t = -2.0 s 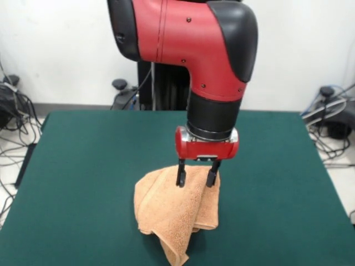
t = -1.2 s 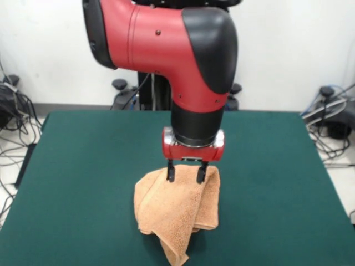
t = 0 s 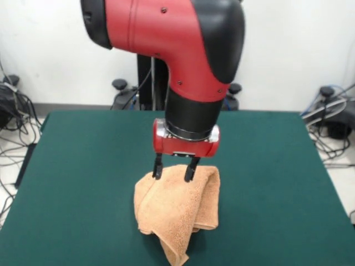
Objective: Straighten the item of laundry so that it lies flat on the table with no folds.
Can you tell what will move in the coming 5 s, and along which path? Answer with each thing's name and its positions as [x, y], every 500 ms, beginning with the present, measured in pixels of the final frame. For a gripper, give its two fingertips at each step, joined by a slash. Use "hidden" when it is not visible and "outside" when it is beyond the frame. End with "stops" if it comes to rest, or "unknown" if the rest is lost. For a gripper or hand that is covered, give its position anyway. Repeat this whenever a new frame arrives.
orange towel: [178, 206] [178, 206] [178, 206] [178, 206] [179, 206] [179, 206] [179, 206] [175, 208] [171, 209] stops
gripper: [186, 179]/[164, 178] [201, 185]/[179, 185] [190, 192]/[169, 191] [190, 195]/[170, 195] [211, 194]/[190, 195] [211, 194]/[191, 195] [206, 193]/[186, 194] [193, 197]/[174, 197] [188, 199]/[169, 200] [202, 193]/[184, 194] [207, 183]/[189, 184]

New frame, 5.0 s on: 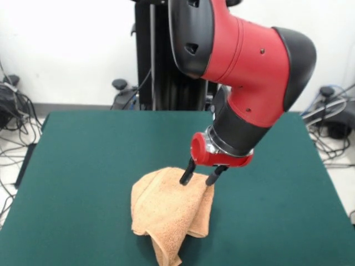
orange towel: [172, 209] [172, 209] [172, 209] [169, 208] [165, 209] stops
gripper: [207, 183]/[189, 184] [206, 189]/[188, 190] [204, 195]/[187, 197] [197, 195]/[181, 196] [191, 196]/[175, 197] [190, 196]/[174, 197] [190, 196]/[174, 197] [190, 196]/[174, 197] [191, 196]/[174, 197] [183, 197]/[183, 197] [183, 197]/[183, 197]

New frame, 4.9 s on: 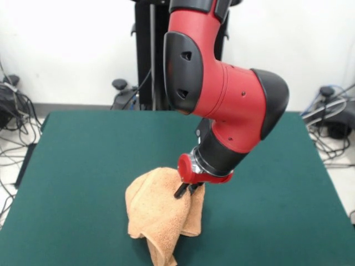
orange towel: [165, 209] [164, 210] [162, 207] [155, 197] [163, 187] [174, 188] [181, 187] [184, 185] [185, 185] [186, 182] [186, 180]
gripper: [183, 197]/[183, 197] [182, 197]/[182, 197] [170, 188]/[170, 188] [147, 163]/[146, 163] [150, 146]/[149, 146] [163, 147]/[162, 147] [173, 149]/[172, 149] [176, 150]/[175, 150] [176, 149]/[176, 149] [177, 146]/[177, 146] [177, 143]/[177, 143]

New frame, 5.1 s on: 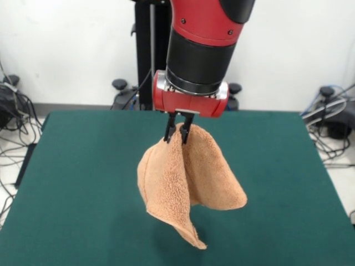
orange towel: [186, 180] [188, 174] [188, 172] [184, 202] [172, 226] stops
gripper: [178, 142]/[177, 142] [179, 135]/[178, 135] [180, 136]/[179, 136] [191, 137]/[168, 134] [192, 134]/[167, 131] [193, 134]/[167, 131] [192, 150]/[166, 148] [193, 164]/[168, 162] [193, 178]/[169, 176] [193, 181]/[170, 180] [193, 182]/[170, 181]

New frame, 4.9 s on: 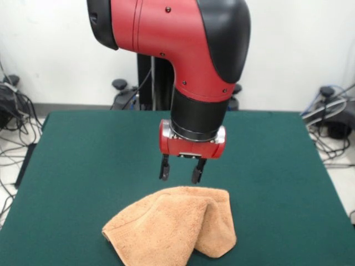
gripper: [193, 181]/[170, 180] [195, 188]/[172, 187] [202, 193]/[179, 192] [211, 195]/[188, 194] [218, 205]/[194, 205] [224, 218]/[199, 217] [221, 221]/[198, 221] [216, 222]/[195, 223] [210, 222]/[190, 223] [208, 226]/[187, 227] [207, 228]/[187, 229]

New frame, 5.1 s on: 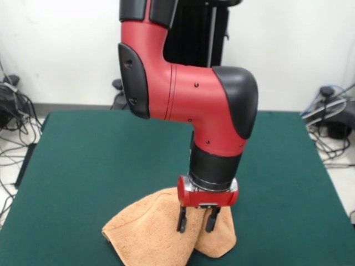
orange towel: [172, 226] [171, 226] [169, 226] [169, 225] [163, 215] [160, 215] [160, 216] [160, 216] stops
gripper: [207, 230]/[187, 231] [198, 229]/[179, 230] [183, 228]/[183, 228] [182, 228]/[181, 228] [167, 202]/[164, 202] [170, 191]/[149, 190] [169, 193]/[147, 192] [169, 193]/[147, 192] [180, 203]/[160, 202] [186, 216]/[166, 216] [177, 217]/[176, 217]

